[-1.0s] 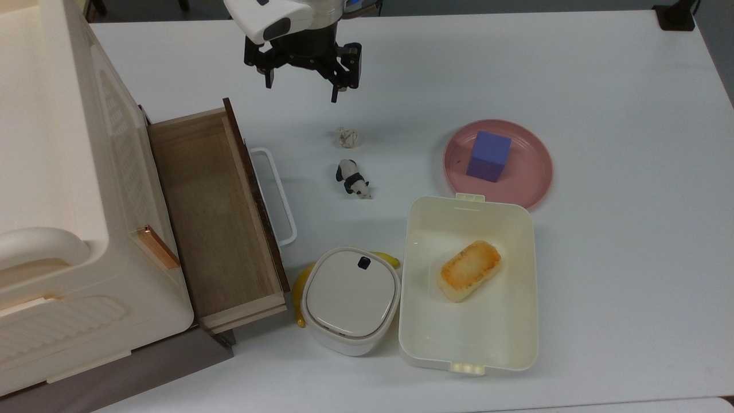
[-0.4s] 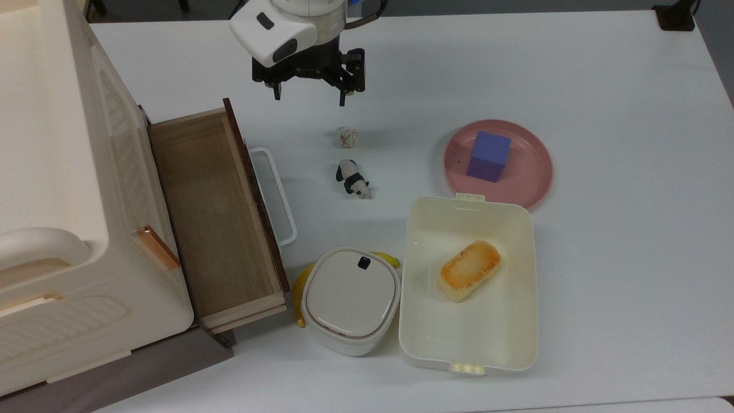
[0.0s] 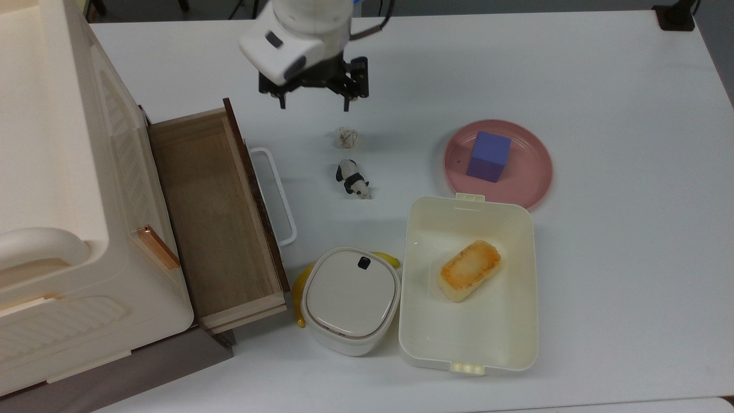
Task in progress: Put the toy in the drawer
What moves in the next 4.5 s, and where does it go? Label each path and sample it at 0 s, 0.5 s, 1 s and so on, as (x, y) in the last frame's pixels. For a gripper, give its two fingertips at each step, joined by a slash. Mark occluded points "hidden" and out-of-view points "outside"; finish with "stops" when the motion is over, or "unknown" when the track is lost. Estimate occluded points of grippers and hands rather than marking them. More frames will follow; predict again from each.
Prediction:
black and white panda toy: (353, 179) (353, 179) (353, 179) (353, 179) (354, 178) (324, 143) (234, 123) (196, 159) (176, 156) (173, 156)
gripper: (288, 104)/(345, 106) (335, 151)/(385, 147) (342, 167)/(381, 164) (339, 171)/(373, 168) (344, 174)/(363, 172) (327, 139)/(350, 136) (220, 119)/(246, 118) (172, 132)/(221, 134) (188, 107)/(251, 112) (243, 72)/(303, 73)

